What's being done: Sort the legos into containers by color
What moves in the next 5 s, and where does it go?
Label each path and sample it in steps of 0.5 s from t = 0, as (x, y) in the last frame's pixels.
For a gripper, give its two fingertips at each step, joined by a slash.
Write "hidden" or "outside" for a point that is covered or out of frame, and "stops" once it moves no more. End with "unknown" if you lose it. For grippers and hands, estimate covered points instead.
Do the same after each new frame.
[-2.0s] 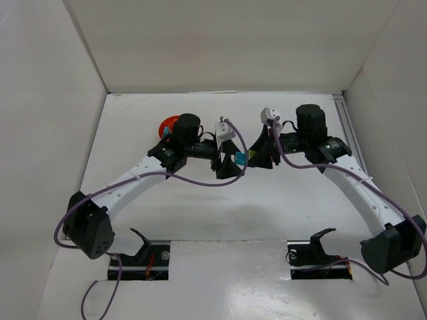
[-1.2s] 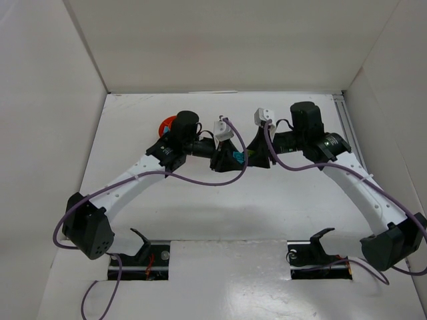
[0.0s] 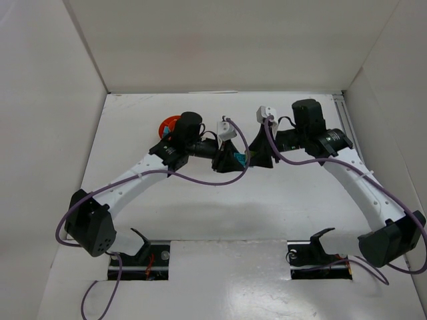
teal lego brick: (244, 159) (246, 160) (221, 143) hidden hidden (160, 122) stops
lime green lego brick: (252, 154) (254, 151) (268, 132) hidden hidden hidden hidden hidden hidden hidden hidden
robot's left gripper: (244, 161)/(245, 167) (246, 161)/(246, 167) (229, 154)/(233, 158) (173, 121)/(179, 119) (156, 129)/(162, 126) (160, 126)/(166, 124) (161, 126)/(167, 123) (159, 124)/(164, 121) stops
robot's right gripper: (245, 163)/(244, 152) (249, 157)/(249, 149) (263, 135)/(266, 128) (274, 132)/(279, 126) (278, 132)/(284, 127) (279, 134)/(284, 129) (278, 135)/(284, 131) stops

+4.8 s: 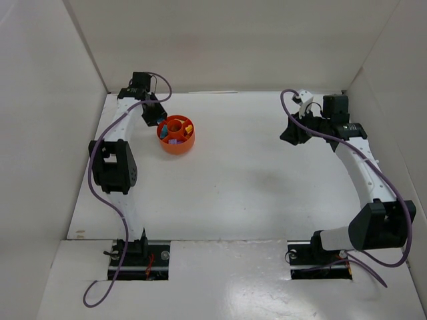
teal lego brick: (159, 119) (159, 119) (160, 119) (161, 119) (162, 124) (163, 126) (163, 129) (162, 129) (163, 133) (164, 135) (165, 136)
robot's left gripper: (160, 123)/(165, 120) (160, 123)/(165, 120) (161, 124)/(166, 121) (162, 122)/(166, 118) (163, 127)/(167, 123) (162, 129)/(169, 123) (161, 129)/(168, 124) (154, 126)/(164, 119) (164, 126)/(167, 123) (168, 132)/(171, 130) (167, 124)/(170, 121)

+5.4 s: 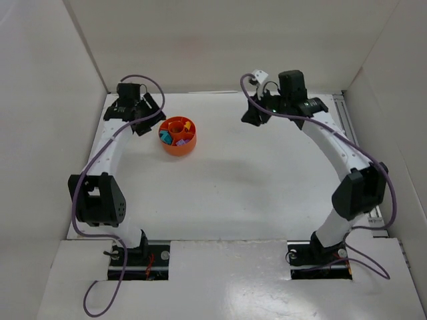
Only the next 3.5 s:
teal lego brick: (166, 137) (166, 137) (166, 137) (166, 137) (166, 137) (169, 139) (177, 142) (179, 142)
robot's left gripper: (152, 127)/(164, 118) (134, 146)/(150, 128) (131, 152)/(147, 133) (134, 157)/(150, 139) stops
robot's right gripper: (241, 119)/(246, 114) (193, 103)/(196, 97) (173, 105)/(177, 100) (160, 112)/(164, 107) (162, 122)/(165, 117) (161, 124)/(165, 117) (159, 126)/(165, 115) (161, 111)/(170, 93)

